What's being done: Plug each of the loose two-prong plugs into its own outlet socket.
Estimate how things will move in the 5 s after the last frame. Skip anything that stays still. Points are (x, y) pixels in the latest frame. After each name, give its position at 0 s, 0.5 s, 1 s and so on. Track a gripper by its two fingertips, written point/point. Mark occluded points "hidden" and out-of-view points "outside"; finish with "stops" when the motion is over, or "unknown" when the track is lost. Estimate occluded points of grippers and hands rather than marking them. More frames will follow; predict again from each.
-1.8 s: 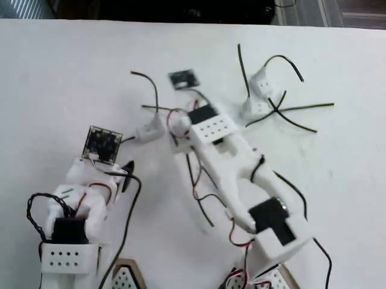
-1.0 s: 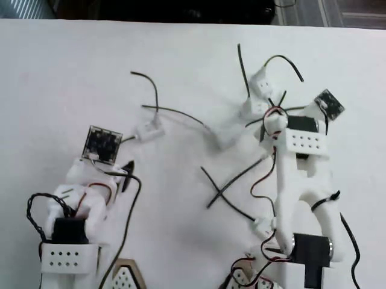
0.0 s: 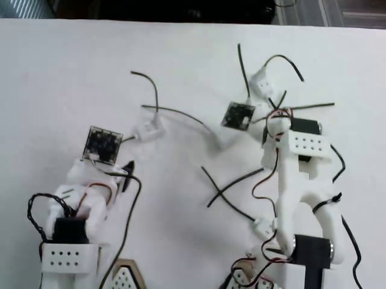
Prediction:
white plug with black cord: (272, 166) (272, 169) (269, 170) (268, 172) (269, 173) (269, 173) (269, 174) (268, 179) (265, 184) (235, 188) (222, 179)
right gripper: (267, 160)/(288, 155) (266, 167)/(287, 160) (262, 170)/(283, 161) (258, 167)/(280, 158) (261, 172)/(280, 161) (265, 185)/(281, 168) (264, 190)/(278, 172) (266, 187)/(276, 176) (264, 190)/(273, 181) (233, 195)/(242, 187) (220, 185)/(229, 179)

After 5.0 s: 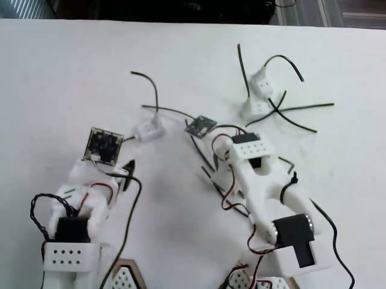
white plug with black cord: (222, 179) (222, 181) (223, 179) (219, 161) (194, 161) (190, 156) (219, 145) (248, 135) (295, 130) (325, 130) (329, 131)
left gripper: (134, 159)/(112, 156) (134, 159)/(112, 156) (134, 158)/(112, 155) (135, 153)/(112, 150) (138, 138)/(112, 133) (144, 135)/(116, 126) (157, 149)/(126, 132) (169, 163)/(136, 137) (196, 190)/(174, 156) (221, 207)/(208, 174) (229, 210)/(220, 185)
right gripper: (220, 185)/(229, 179) (220, 187)/(229, 180) (221, 184)/(230, 178) (215, 166)/(225, 161) (188, 161)/(198, 156) (184, 154)/(193, 149) (213, 141)/(223, 140) (242, 129)/(252, 130) (291, 123)/(300, 129) (323, 123)/(330, 132) (327, 125)/(335, 134)

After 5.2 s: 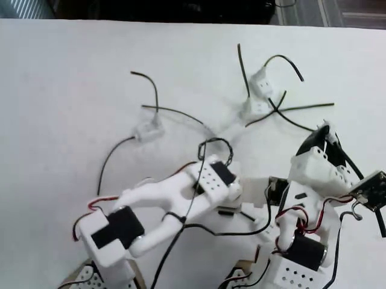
white plug with black cord: (329, 131) (329, 131) (329, 131) (329, 131) (329, 131) (329, 131) (329, 131) (329, 131) (320, 132) (312, 133) (306, 134)
white socket with black cord: (265, 229) hidden (251, 200) (251, 200) (251, 200) (251, 200) (228, 190) (217, 184) (197, 178) (178, 173) (168, 173)
left gripper: (229, 211)/(223, 190) (223, 204)/(221, 196) (186, 182)/(184, 176) (200, 194)/(192, 169) (217, 202)/(211, 178) (222, 199)/(219, 185) (211, 193)/(210, 182) (194, 185)/(192, 176) (185, 179)/(180, 170) (176, 174)/(168, 163) (172, 174)/(162, 162)
right gripper: (327, 125)/(335, 134) (327, 125)/(335, 134) (327, 125)/(335, 134) (327, 125)/(335, 134) (327, 125)/(335, 134) (327, 125)/(334, 134) (327, 125)/(334, 134) (327, 125)/(334, 134) (317, 125)/(326, 133) (308, 125)/(317, 132) (302, 126)/(312, 132)

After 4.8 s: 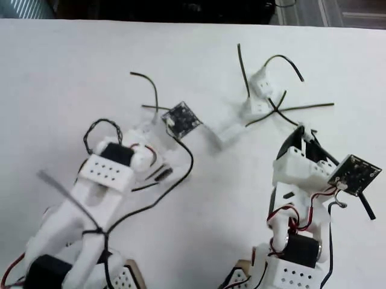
white plug with black cord: (306, 134) (306, 134) (305, 134) (300, 134) (285, 134) (271, 134) (236, 145) (200, 157) (190, 159) (191, 161) (188, 154)
white socket with black cord: (166, 170) (171, 177) (176, 184) (178, 186) (177, 181) (177, 175) (176, 174) (175, 172) (175, 172) (177, 174) (177, 170)
left gripper: (171, 170)/(160, 160) (174, 179)/(164, 165) (177, 188)/(168, 170) (178, 188)/(169, 169) (176, 177)/(165, 159) (174, 165)/(161, 148) (140, 165)/(127, 155) (107, 166)/(93, 163) (99, 160)/(86, 160) stops
right gripper: (302, 125)/(312, 131) (302, 126)/(311, 132) (301, 127)/(311, 133) (295, 127)/(305, 132) (281, 127)/(291, 131) (266, 127)/(277, 129) (229, 142)/(240, 141) (193, 157)/(203, 153) (182, 160)/(193, 154) (184, 163)/(195, 157) (183, 157)/(194, 151)

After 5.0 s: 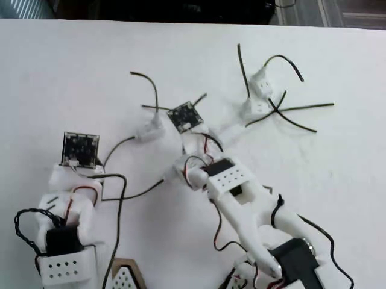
white plug with black cord: (188, 154) (199, 145) (203, 147) (201, 152) (187, 141) (165, 124) (160, 120) stops
white socket with black cord: (177, 170) (189, 160) (194, 164) (194, 165) (182, 152) (172, 137) (171, 134) stops
left gripper: (98, 159)/(86, 158) (99, 159)/(87, 158) (99, 159)/(87, 158) (99, 159)/(87, 158) (99, 159)/(87, 158) (99, 159)/(87, 158) (97, 152)/(86, 152) (99, 153)/(89, 153) (116, 162)/(106, 161) (129, 180)/(118, 177) (125, 197)/(117, 194)
right gripper: (183, 157)/(194, 151) (193, 148)/(204, 143) (197, 149)/(208, 144) (196, 155)/(207, 150) (181, 148)/(193, 142) (182, 146)/(194, 139) (208, 156)/(220, 153) (222, 162)/(230, 162) (230, 172)/(236, 172) (233, 191)/(239, 190) (233, 199)/(239, 199)

